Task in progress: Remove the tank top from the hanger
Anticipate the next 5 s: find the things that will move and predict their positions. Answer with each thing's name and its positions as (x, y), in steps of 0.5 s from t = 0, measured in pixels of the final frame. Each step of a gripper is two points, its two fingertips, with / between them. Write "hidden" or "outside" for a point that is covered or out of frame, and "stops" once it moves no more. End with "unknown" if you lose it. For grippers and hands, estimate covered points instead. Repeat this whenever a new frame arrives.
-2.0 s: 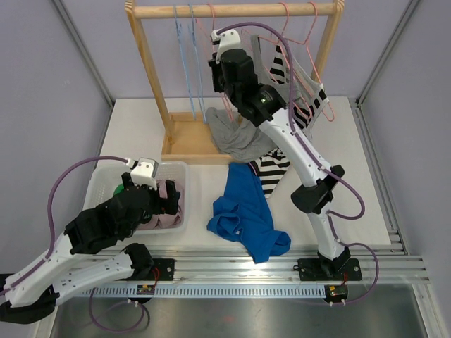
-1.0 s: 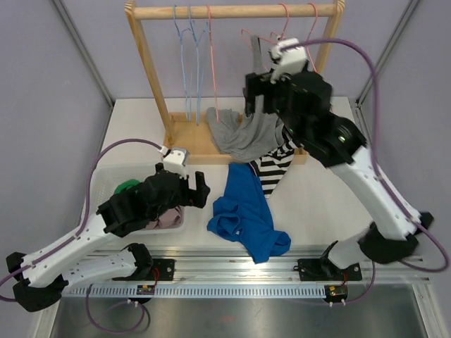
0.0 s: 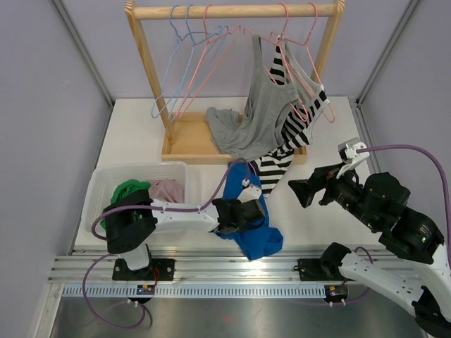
blue tank top: (249, 215) (213, 188) (150, 171) (141, 195) (141, 205) (142, 206) (142, 206) (142, 206) (142, 206) (139, 204) (137, 203)
grey tank top: (255, 118) (255, 118) (255, 118) (255, 118) (255, 118) (255, 118) (254, 117) (252, 112) (259, 127) (259, 144) (258, 160)
pink wire hanger: (279, 66) (279, 66) (279, 66) (279, 66) (279, 66) (279, 66) (276, 66) (276, 60) (289, 90) (290, 126) (292, 161)
robot's left gripper: (238, 220)/(238, 220) (194, 174)/(195, 175) (115, 159)/(116, 158) (119, 183)/(127, 181) (113, 186)/(140, 175) (130, 177)/(157, 176) (146, 181)/(170, 185) (156, 174)/(178, 179) (167, 159)/(188, 164) (219, 154)/(243, 168) (241, 152)/(247, 155)
robot's right gripper: (290, 180)/(314, 169) (292, 181)/(316, 169) (288, 175)/(312, 163) (270, 154)/(296, 141) (273, 103)/(305, 98) (282, 64)/(302, 61) (277, 72)/(277, 72) (279, 59)/(279, 59) (293, 97)/(293, 97) (293, 179)/(293, 179) (297, 195)/(297, 195)

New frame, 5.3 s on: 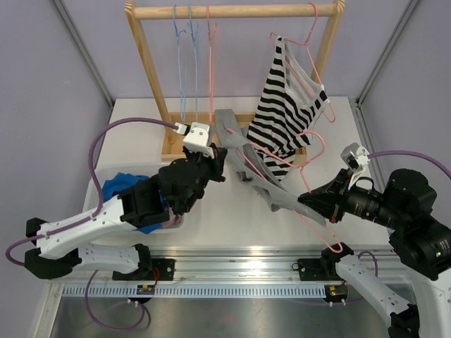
grey tank top: (257, 170) (254, 173) (258, 180) (258, 194) (254, 200) stops
pink wire hanger: (292, 183) (292, 197) (323, 137) (322, 94) (299, 86) (270, 64) (248, 61) (233, 64) (232, 63) (233, 64) (235, 66)
robot's left gripper: (224, 148)/(224, 148) (195, 142)/(195, 142) (224, 181)/(224, 181) (224, 216)/(224, 216) (199, 207)/(221, 222) (179, 201)/(205, 214) (172, 200)/(198, 212) (177, 202)/(203, 215) (176, 202)/(202, 216) (177, 203)/(202, 216) (212, 203)/(237, 217)
robot's right gripper: (300, 196)/(300, 196) (310, 218)/(310, 218) (309, 182)/(309, 182) (315, 117)/(315, 117) (296, 116)/(296, 116) (275, 66)/(275, 66) (233, 69)/(233, 69) (229, 68)/(229, 68) (232, 65)/(232, 65) (228, 74)/(239, 71) (271, 84)/(303, 75)

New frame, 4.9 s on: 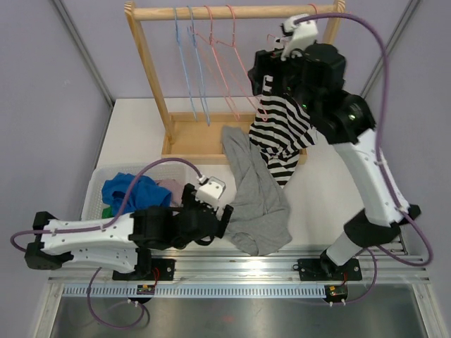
blue tank top: (136, 201) (136, 201) (136, 201) (136, 201) (136, 201) (136, 201) (136, 201) (136, 201) (139, 207) (142, 214) (146, 214)
grey tank top: (254, 201) (254, 201) (253, 201) (250, 201) (218, 182) (172, 177) (146, 176) (149, 184) (153, 189) stops
robot's left gripper: (201, 202)/(227, 216) (230, 200)/(255, 211) (242, 203)/(264, 213) (248, 209)/(248, 209) (205, 165)/(205, 165) (154, 132)/(154, 132) (91, 119)/(91, 119) (108, 131)/(108, 131) (103, 166)/(103, 166) (115, 196)/(115, 196) (120, 209)/(125, 201)
robot's right gripper: (250, 72)/(281, 64) (302, 152)/(328, 139) (300, 197)/(320, 181) (305, 202)/(325, 186) (306, 203)/(326, 187) (304, 199)/(324, 183) (301, 196)/(321, 180) (299, 197)/(318, 181) (297, 197)/(316, 180) (285, 195)/(303, 178) (276, 190)/(294, 176)

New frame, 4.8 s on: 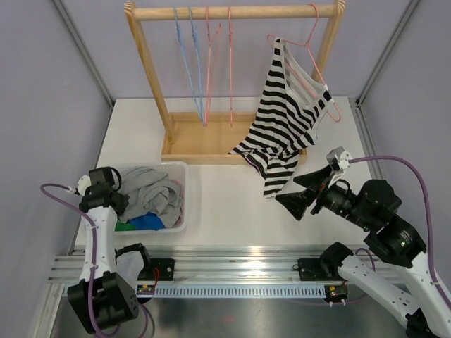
black and white striped tank top: (284, 123) (284, 123) (284, 123) (283, 123) (280, 125) (284, 131) (284, 164) (273, 182) (268, 186) (260, 196) (254, 218)
pink wire hanger: (307, 68) (307, 68) (307, 68) (304, 69) (297, 71) (299, 84) (293, 142) (278, 190) (277, 196) (273, 192) (268, 171)
robot's left gripper: (121, 209)/(121, 208) (99, 198)/(114, 174) (115, 168)/(139, 157) (127, 174)/(153, 170) (134, 175)/(159, 173) (146, 174)/(169, 175) (163, 159)/(185, 164) (204, 174)/(226, 182) (222, 174)/(224, 175) (187, 168)/(187, 168) (206, 180)/(206, 180)
robot's right gripper: (277, 195)/(293, 178) (286, 155)/(312, 149) (302, 91)/(334, 89) (298, 76)/(311, 73) (299, 66)/(299, 66) (304, 69)/(304, 69) (298, 152)/(298, 152) (283, 195)/(283, 195) (281, 202)/(281, 202) (281, 212)/(281, 212) (283, 192)/(283, 192)

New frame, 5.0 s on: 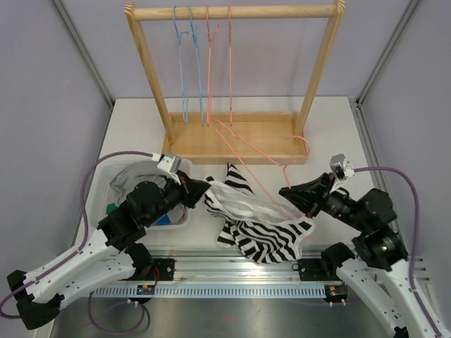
grey tank top: (151, 188) (151, 188) (151, 188) (151, 188) (151, 188) (151, 188) (151, 188) (151, 188) (151, 188) (153, 189) (160, 192)
black and white striped tank top: (254, 220) (245, 224) (242, 226) (242, 226) (242, 226) (242, 226) (242, 226) (239, 222) (223, 206) (164, 180) (141, 187)
pink wire hanger: (268, 169) (311, 126) (290, 109) (279, 67) stops
robot's left gripper: (210, 184)/(210, 184) (214, 203)/(217, 205) (193, 195)/(213, 203) (173, 194)/(195, 203) (172, 196)/(195, 204) (182, 195)/(206, 203) (219, 209)/(242, 222) (244, 229)/(249, 232) (223, 206)/(224, 206) (150, 169)/(151, 169) (122, 178)/(123, 178)
robot's right gripper: (281, 189)/(281, 189) (302, 148)/(302, 148) (291, 122)/(291, 122) (278, 81)/(278, 81) (279, 66)/(279, 66) (273, 72)/(296, 70) (299, 137)/(326, 130) (294, 180)/(316, 167) (295, 185)/(315, 170) (293, 184)/(313, 169) (289, 178)/(306, 161)

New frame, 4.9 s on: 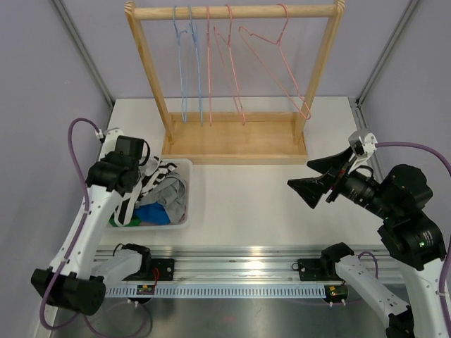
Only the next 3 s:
blue tank top: (148, 211) (148, 211) (155, 211) (159, 211) stops
grey tank top: (159, 192) (161, 194) (166, 193) stops
white plastic basket: (142, 194) (142, 194) (148, 193) stops
robot's left gripper: (121, 177)/(122, 177) (129, 192)/(135, 191) (108, 189)/(134, 179) (96, 180)/(125, 167) (96, 195)/(128, 189) (90, 203)/(122, 199) (93, 200)/(125, 197)
robot's right gripper: (289, 179)/(307, 162) (282, 180)/(296, 161) (283, 182)/(297, 162) (301, 166)/(325, 161) (325, 177)/(355, 178) (330, 180)/(362, 182) (330, 179)/(361, 181)

